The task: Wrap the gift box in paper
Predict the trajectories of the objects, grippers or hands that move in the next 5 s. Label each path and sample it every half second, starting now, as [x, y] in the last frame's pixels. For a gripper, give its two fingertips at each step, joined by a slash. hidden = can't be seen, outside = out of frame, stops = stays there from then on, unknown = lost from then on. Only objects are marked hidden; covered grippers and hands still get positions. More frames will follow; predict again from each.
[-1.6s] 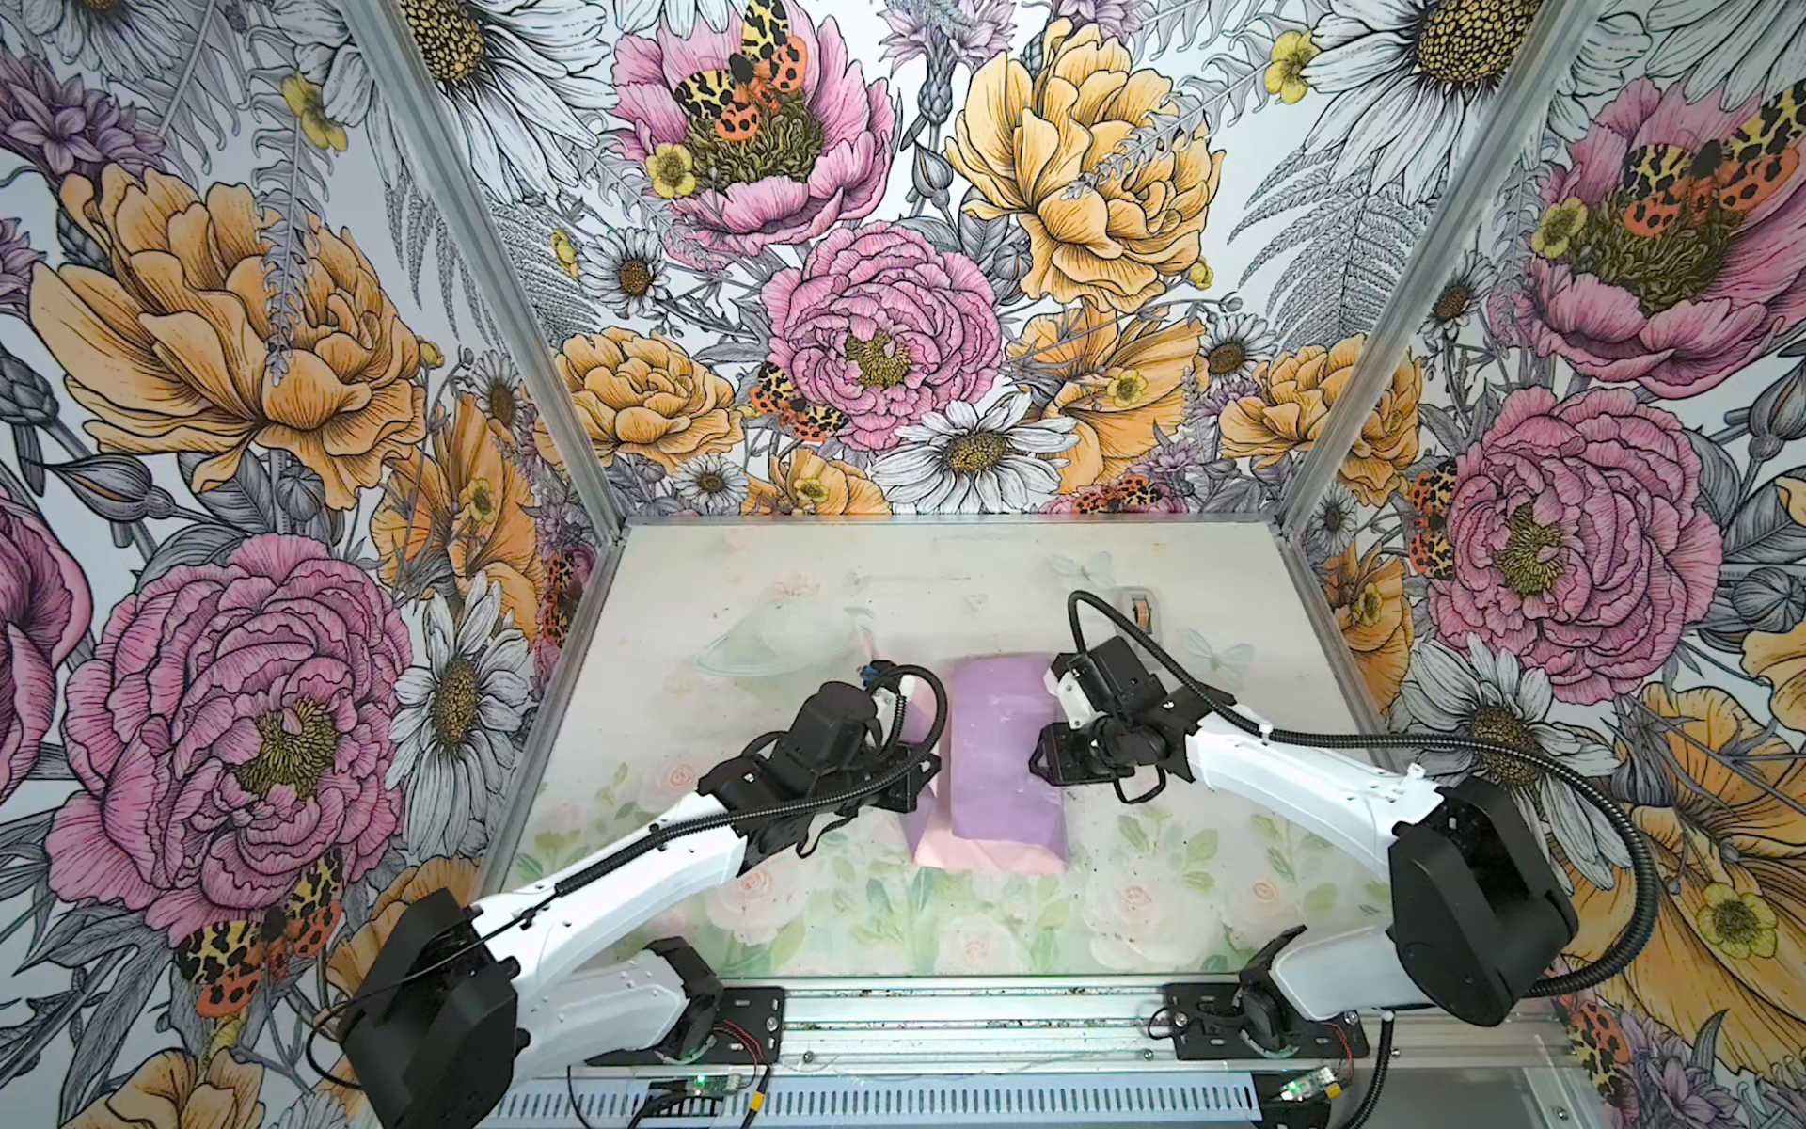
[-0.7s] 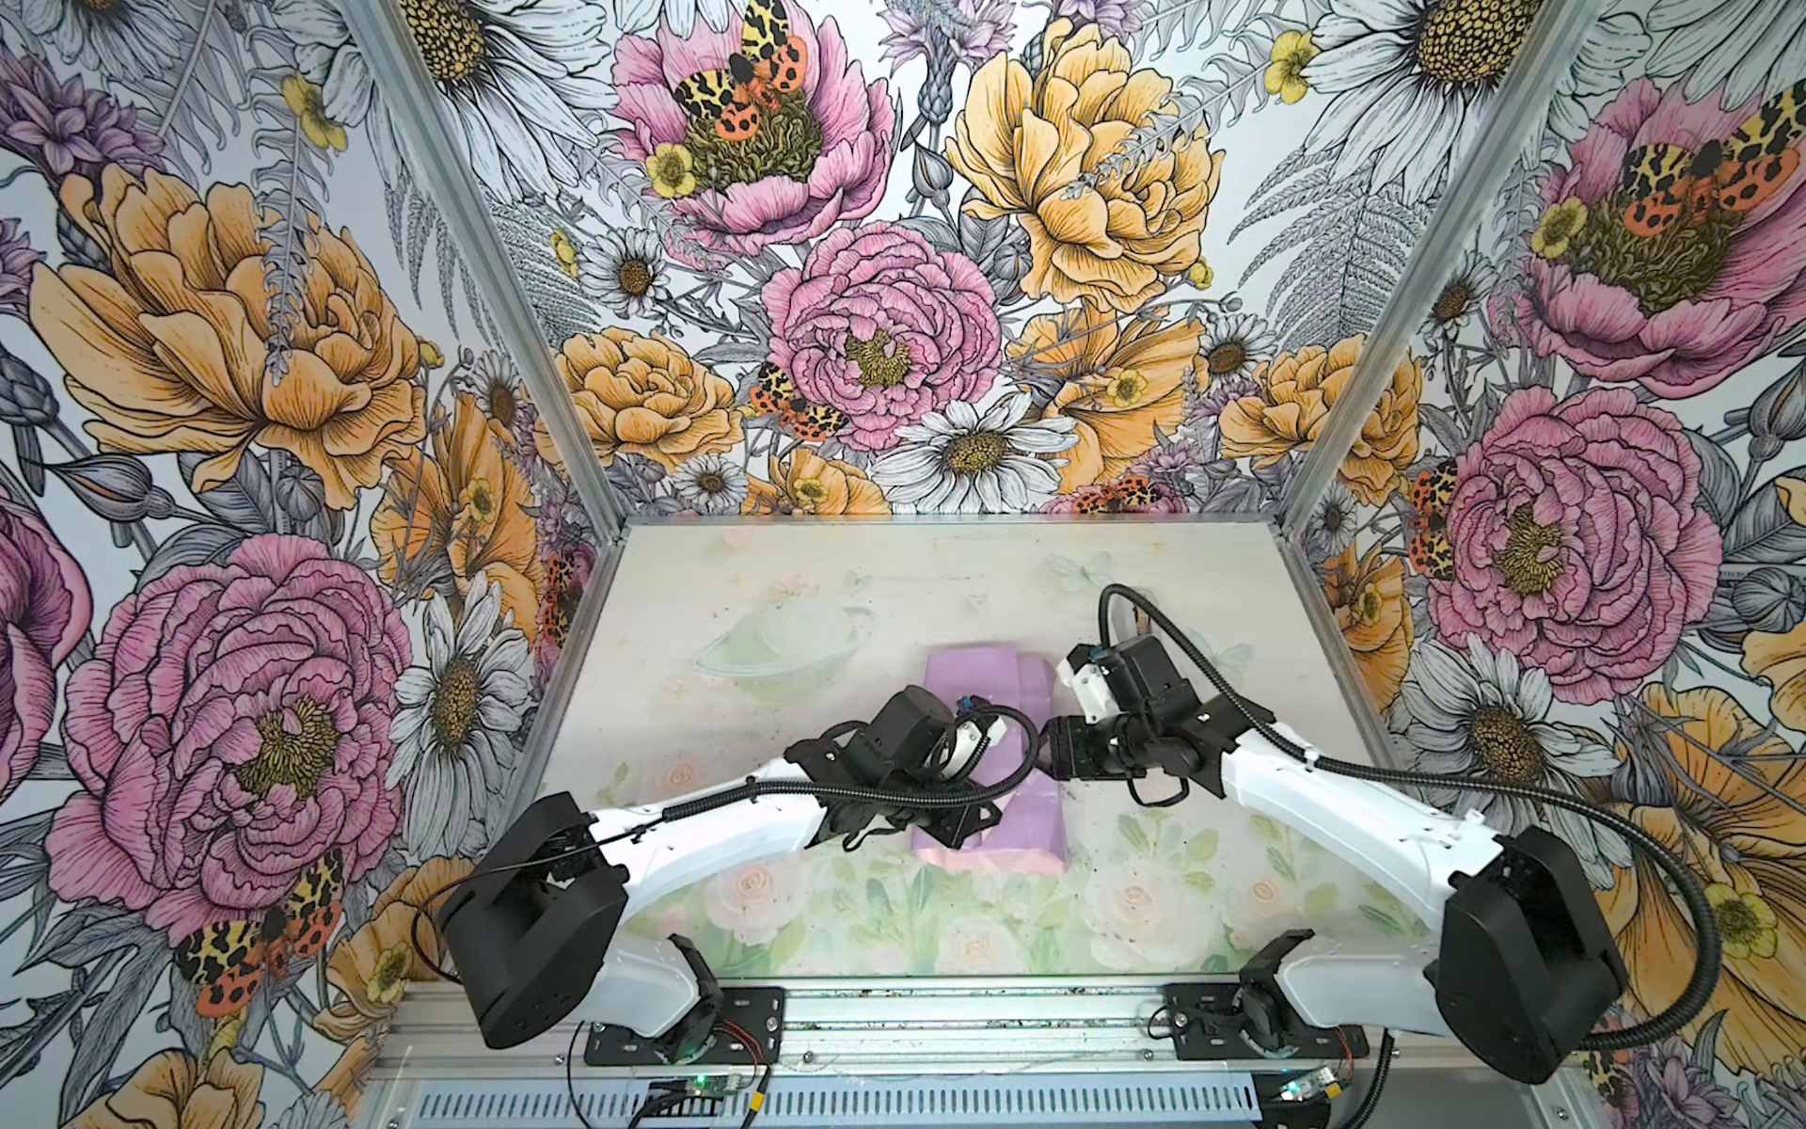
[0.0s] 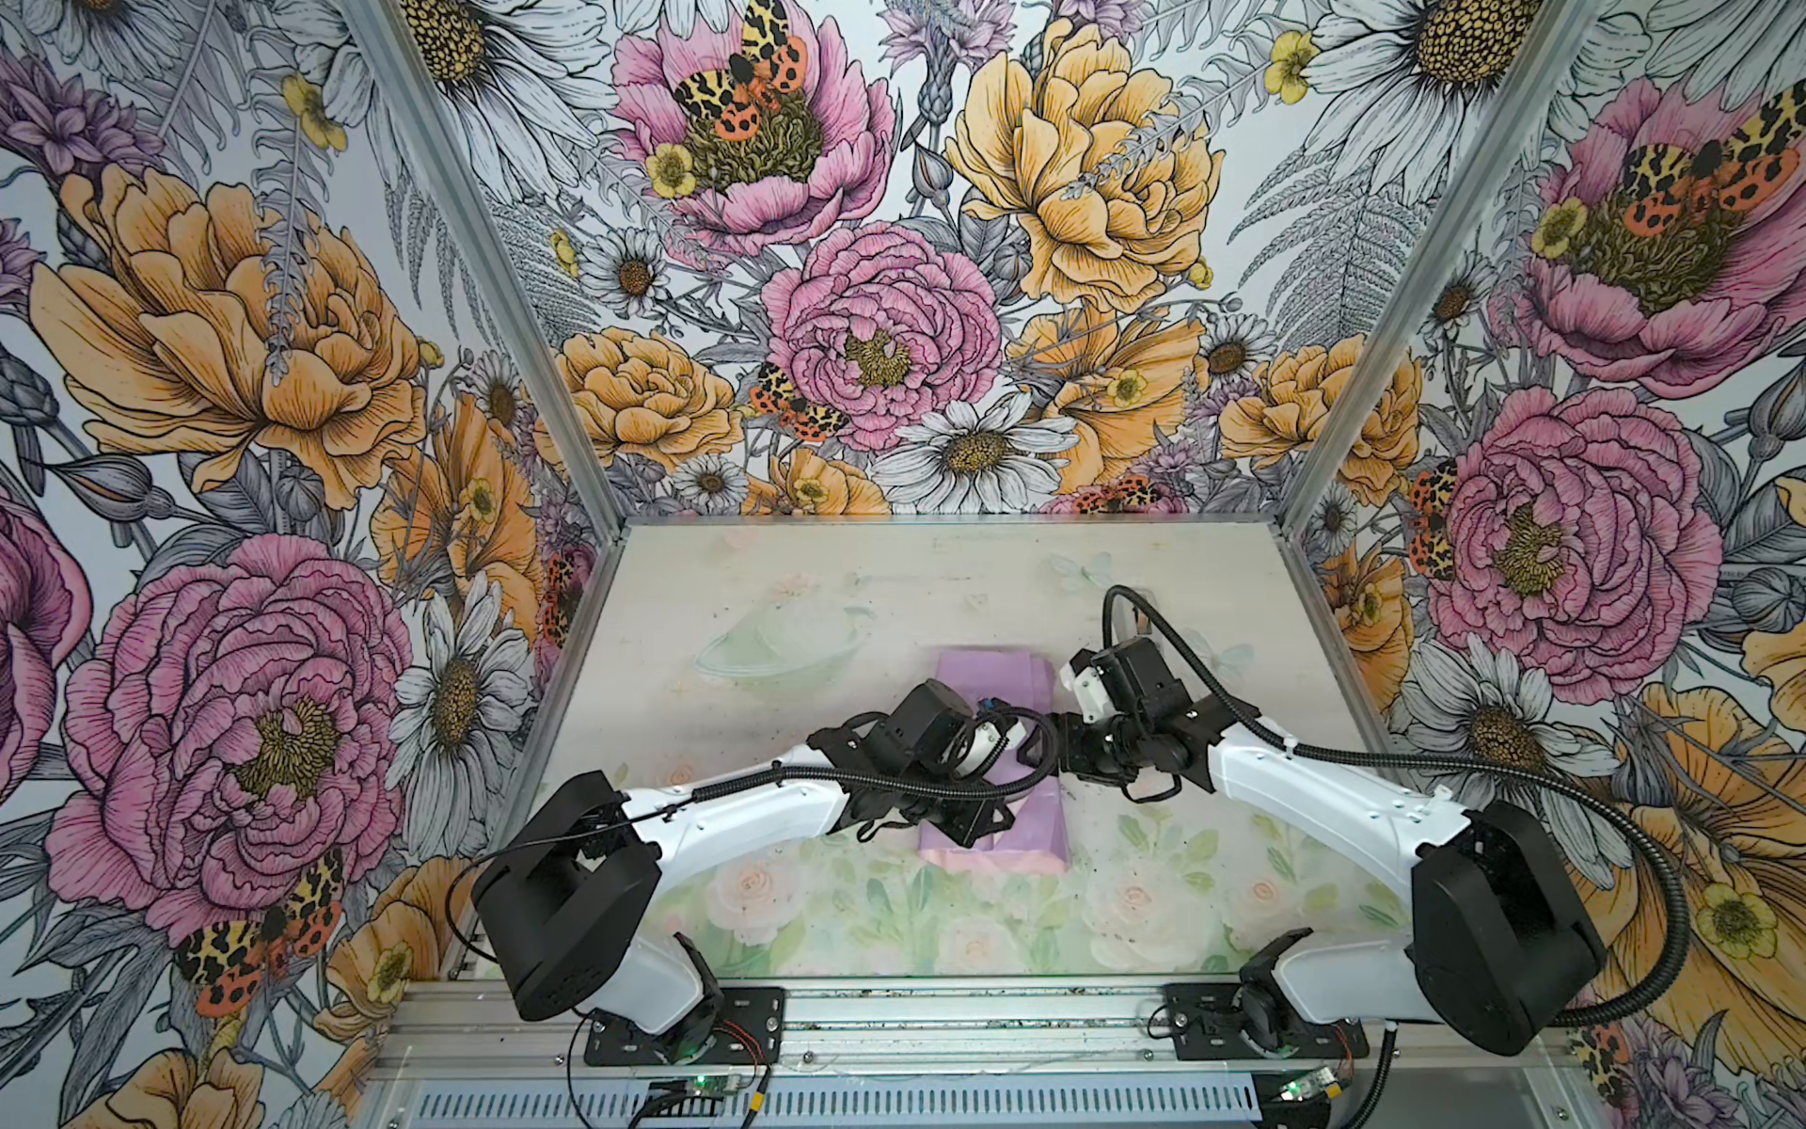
robot's left gripper: [1011, 824]/[1011, 824] [990, 792]/[1022, 809] [889, 767]/[936, 757] [889, 779]/[933, 764] [885, 782]/[924, 762] [903, 779]/[934, 757] [929, 767]/[961, 748] [930, 775]/[968, 758] [937, 767]/[978, 752] stops

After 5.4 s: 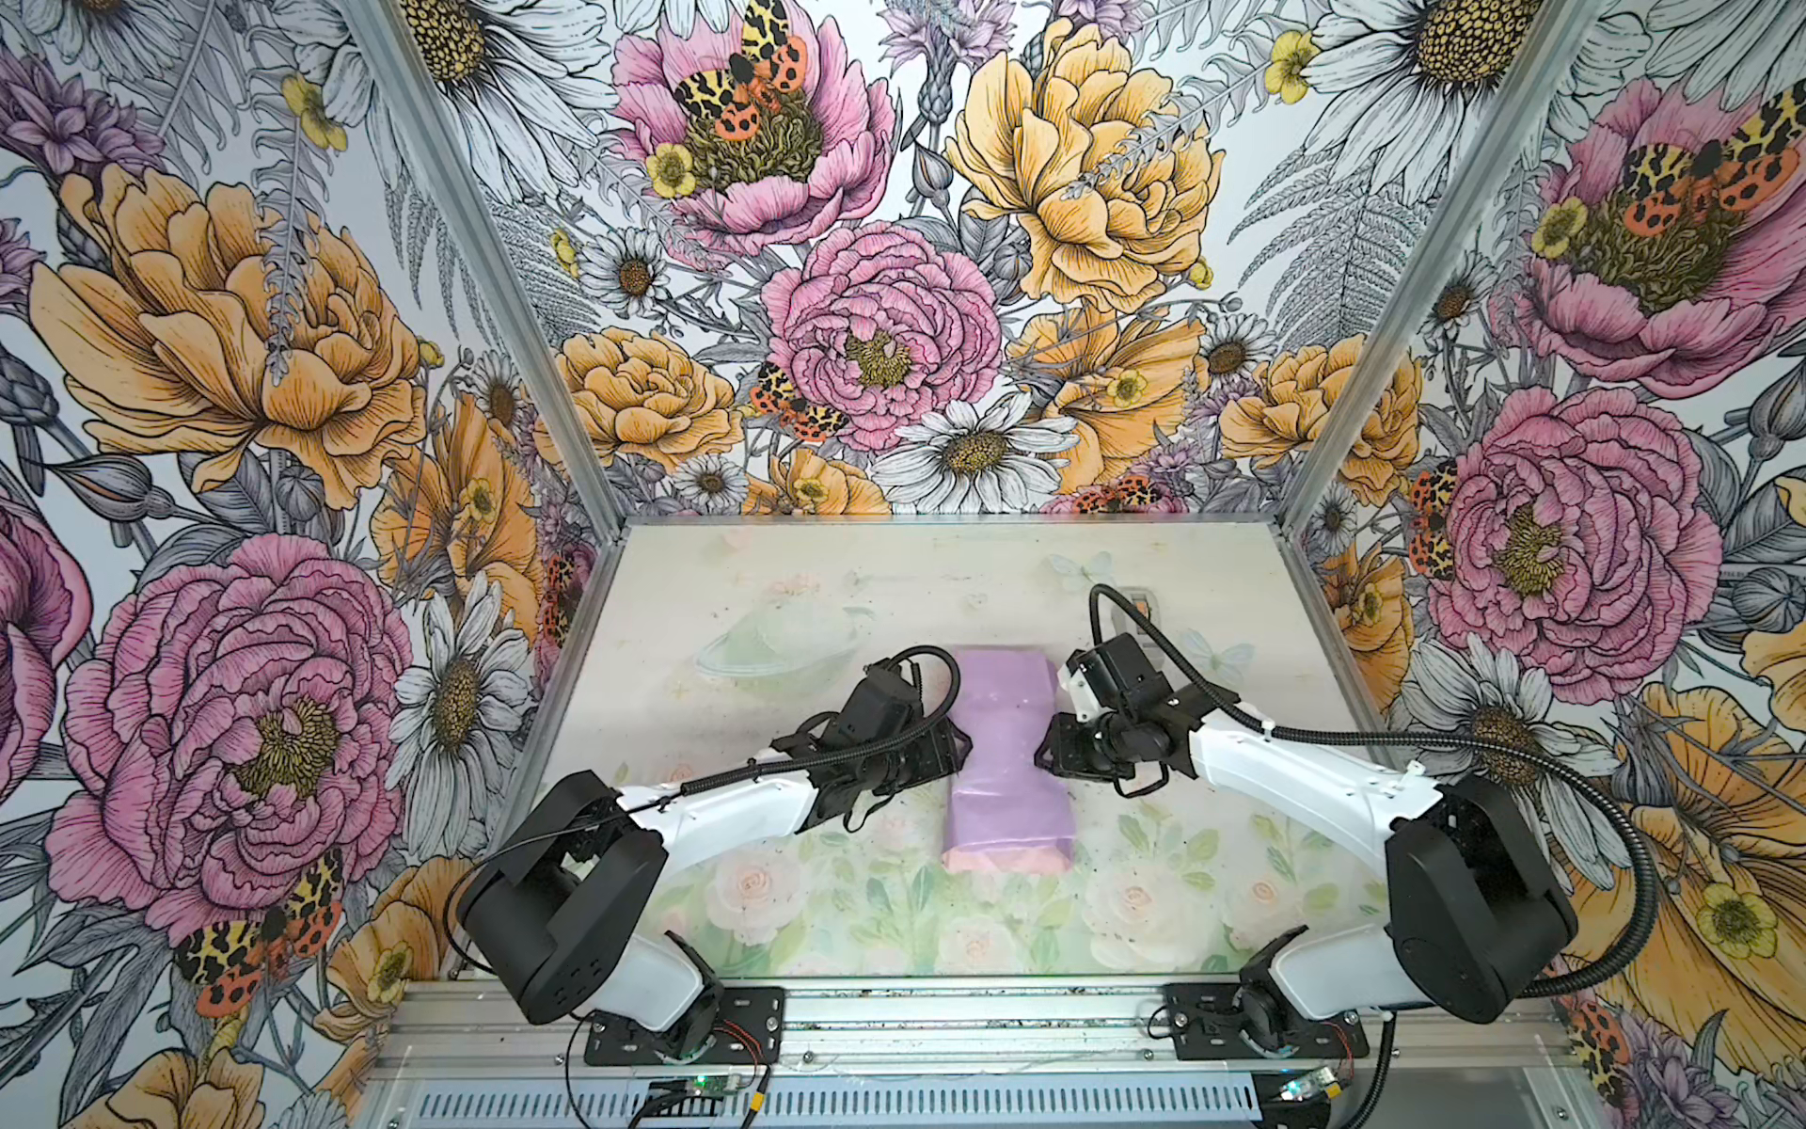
robot's left gripper: [929, 759]/[970, 745] [942, 754]/[977, 746] [936, 752]/[975, 745] [945, 750]/[977, 744] [948, 750]/[980, 747] [944, 735]/[973, 731] [934, 718]/[972, 713] [931, 694]/[970, 689] [908, 707]/[950, 699] [904, 696]/[945, 686] [898, 693]/[939, 682]
robot's right gripper: [1039, 759]/[1060, 762] [1040, 728]/[1086, 734] [1042, 739]/[1066, 742] [1039, 744]/[1076, 749] [1038, 753]/[1064, 758] [1032, 743]/[1047, 746] [1017, 713]/[1052, 720] [1062, 681]/[1097, 690] [1110, 669]/[1143, 678] [1156, 633]/[1179, 641] [1147, 635]/[1164, 641]

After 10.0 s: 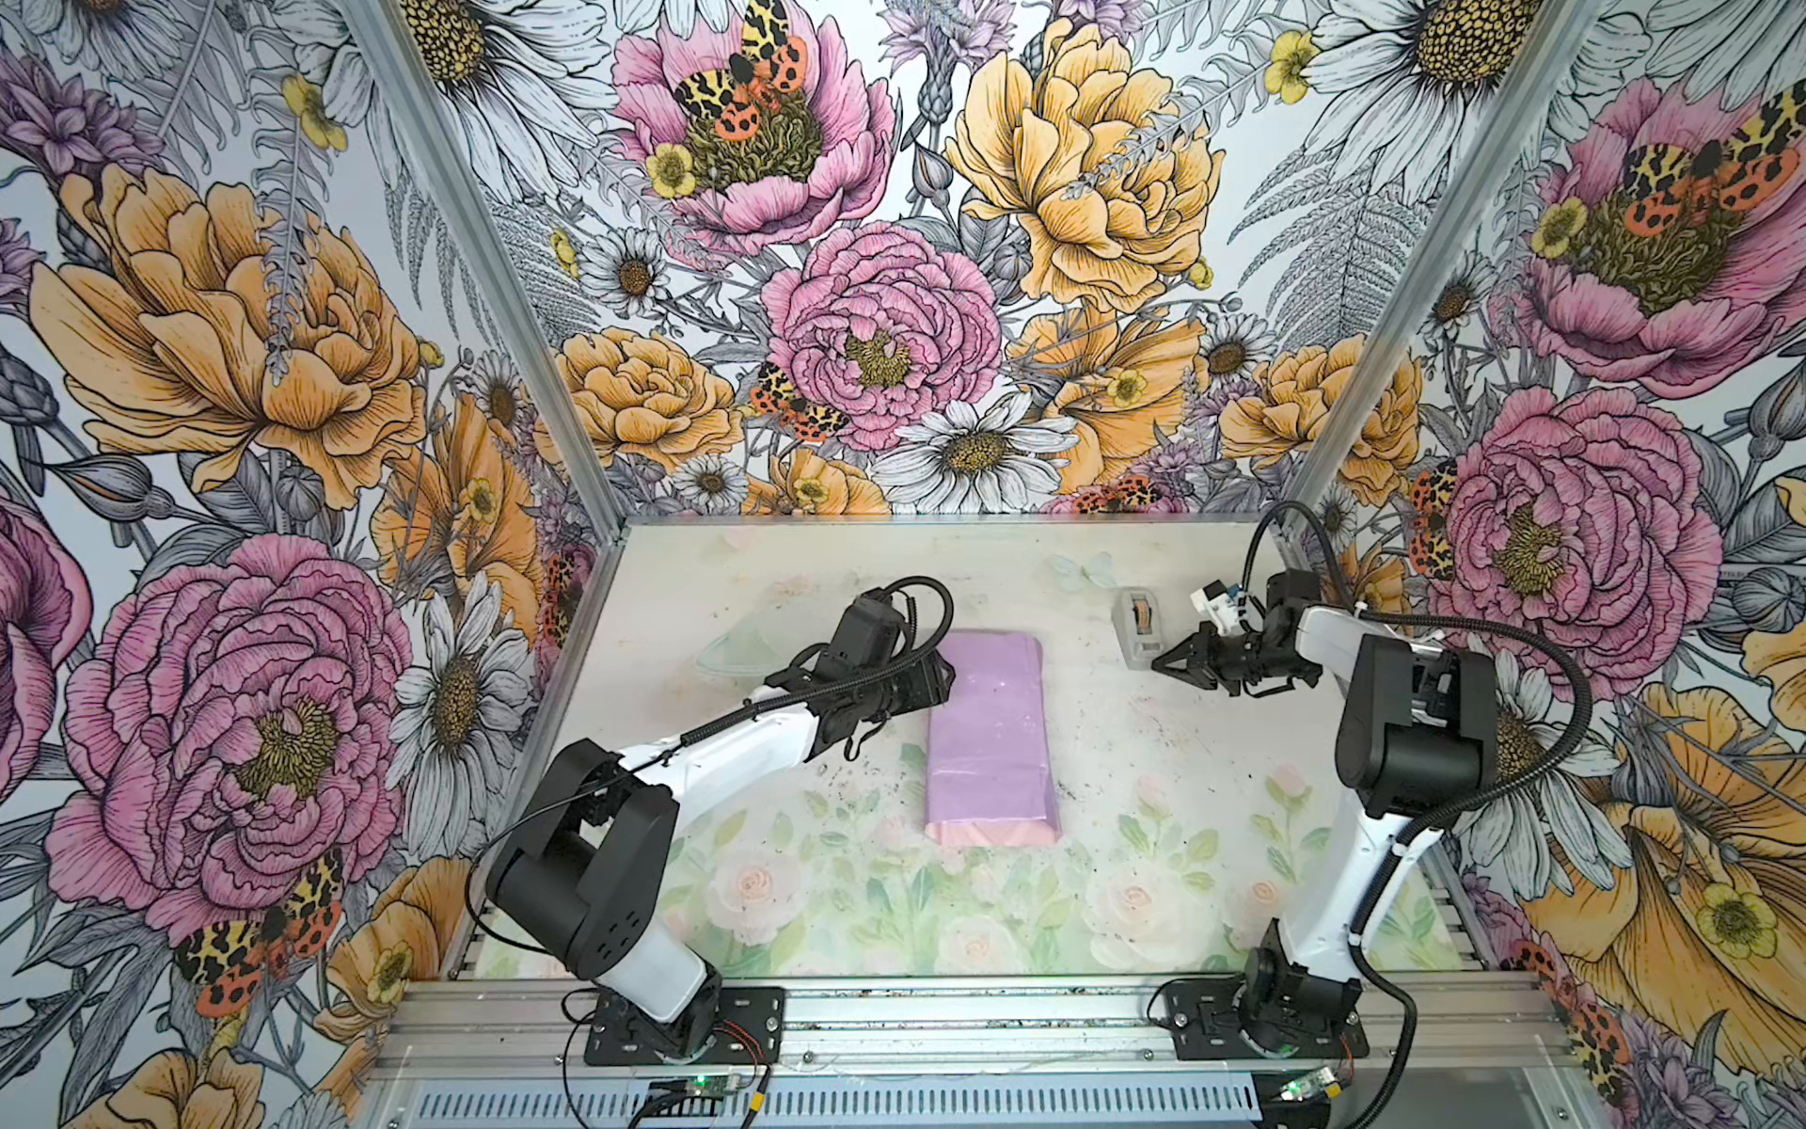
robot's left gripper: [915, 684]/[954, 673] [916, 685]/[954, 674] [917, 685]/[955, 675] [915, 687]/[954, 677] [915, 689]/[954, 678] [911, 706]/[951, 690] [925, 721]/[964, 705] [927, 730]/[966, 715] [929, 731]/[968, 716] [938, 729]/[978, 716] [937, 736]/[979, 726]
robot's right gripper: [1154, 666]/[1154, 666] [1152, 673]/[1152, 674] [1150, 676]/[1150, 676] [1155, 675]/[1155, 675] [1161, 687]/[1162, 687] [1183, 641]/[1183, 641] [1118, 704]/[1118, 704] [1073, 722]/[1073, 722] [1050, 724]/[1051, 724] stops

